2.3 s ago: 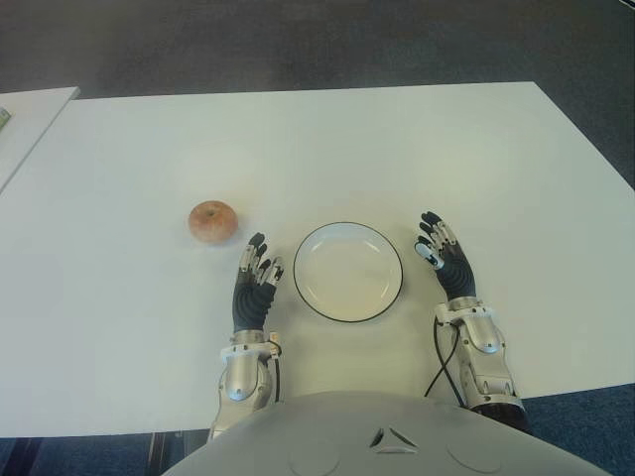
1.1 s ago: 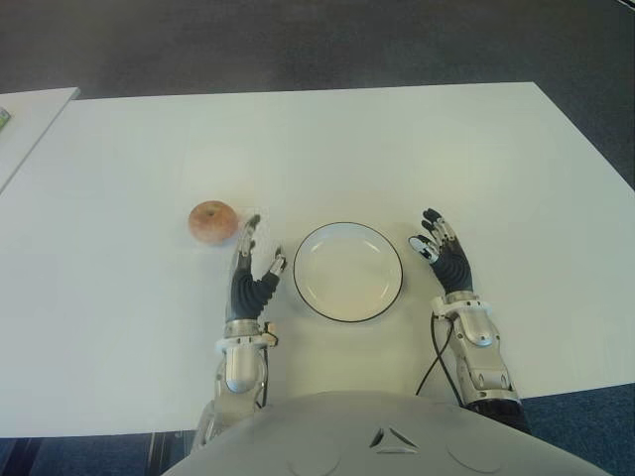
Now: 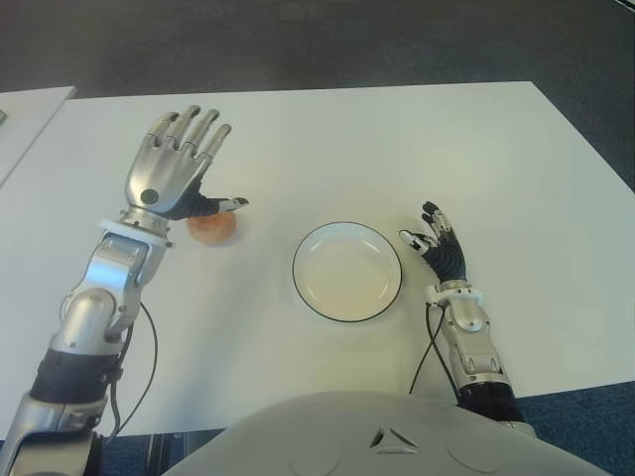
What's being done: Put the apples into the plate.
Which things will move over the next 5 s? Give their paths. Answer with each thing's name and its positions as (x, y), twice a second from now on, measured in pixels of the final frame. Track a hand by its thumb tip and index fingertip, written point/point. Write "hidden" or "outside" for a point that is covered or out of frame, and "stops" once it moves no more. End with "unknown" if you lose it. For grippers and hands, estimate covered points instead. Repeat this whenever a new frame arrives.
red apple: (213, 222) (213, 222) (213, 222) (213, 222) (214, 222) (216, 220) (218, 215) (219, 211) (218, 207) (215, 205) (213, 206)
left robot hand: (248, 202)/(229, 126) (245, 210)/(238, 143) (243, 225)/(239, 168) (250, 235)/(244, 185) (256, 247)/(250, 200) (260, 240)/(249, 193) (263, 232)/(251, 185) (265, 226)/(252, 178) (263, 224)/(249, 175) (260, 221)/(242, 181) (258, 221)/(236, 188)
right robot hand: (400, 232)/(427, 202) (399, 230)/(426, 201) (400, 230)/(426, 200) (400, 230)/(428, 200) (402, 227)/(430, 198) (402, 228)/(429, 198) (414, 224)/(440, 196) (426, 221)/(449, 194) (431, 218)/(456, 193) (439, 216)/(466, 190) (445, 212)/(474, 188)

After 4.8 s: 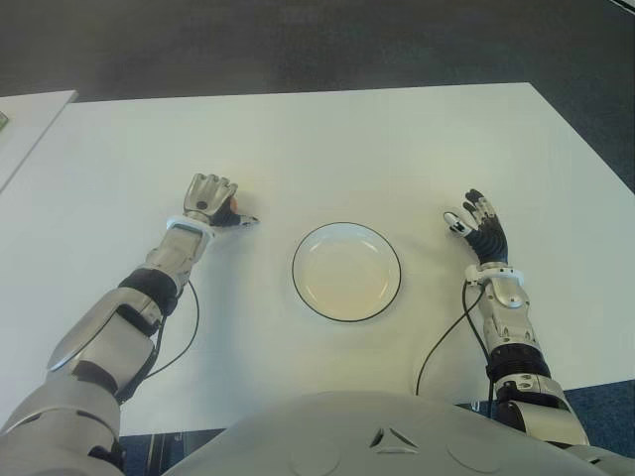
red apple: (213, 205) (211, 207) (210, 208) (214, 210) (226, 196) (246, 192) (269, 197) (292, 202) (316, 223) (329, 238) (336, 247)
left robot hand: (259, 220)/(236, 188) (256, 221)/(235, 188) (255, 222)/(233, 190) (259, 225)/(235, 194) (274, 213)/(249, 179) (296, 212)/(270, 174) (320, 219)/(294, 178) (343, 226)/(319, 182) (365, 251)/(345, 203) (376, 268)/(358, 218) (382, 277)/(364, 228)
right robot hand: (443, 214)/(471, 189) (449, 209)/(477, 186) (448, 209)/(476, 187) (447, 211)/(476, 187) (443, 213)/(473, 187) (440, 213)/(470, 188) (438, 214)/(468, 188) (437, 214)/(465, 188) (433, 217)/(461, 190) (430, 219)/(457, 191) (429, 220)/(455, 191)

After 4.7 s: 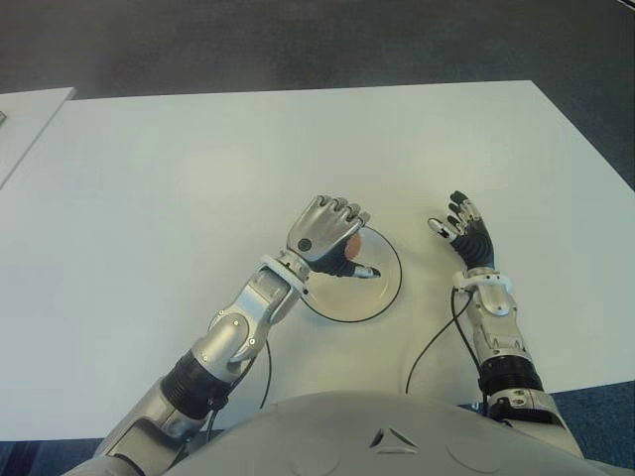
red apple: (334, 244) (336, 249) (335, 256) (334, 263) (335, 266) (336, 264) (335, 262) (336, 262) (339, 262) stops
left robot hand: (381, 275)/(363, 224) (382, 279)/(364, 230) (379, 286)/(362, 239) (377, 293)/(360, 247) (378, 295)/(362, 250) (380, 292)/(365, 244) (379, 291)/(373, 230) (384, 291)/(378, 225) (387, 291)/(380, 224) stops

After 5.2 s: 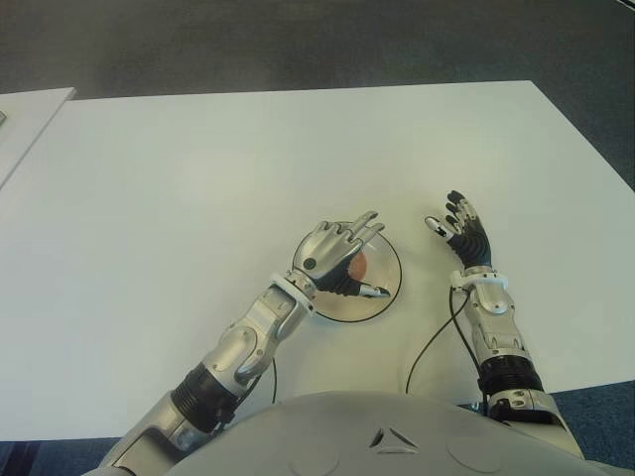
left robot hand: (390, 295)/(384, 225) (391, 294)/(385, 224) (392, 293)/(387, 223) (391, 292)/(387, 223) (386, 286)/(379, 218) (364, 261)/(340, 200) (335, 242)/(299, 189) (286, 246)/(249, 206) (273, 254)/(248, 222) (272, 257)/(257, 226) (275, 258)/(266, 227)
right robot hand: (426, 219)/(452, 190) (424, 220)/(451, 191) (423, 221)/(450, 191) (422, 222)/(449, 192) (422, 223)/(449, 193) (421, 225)/(449, 194) (421, 228)/(448, 197) (421, 237)/(443, 203) (409, 246)/(419, 210) (404, 249)/(410, 211) (398, 251)/(406, 211)

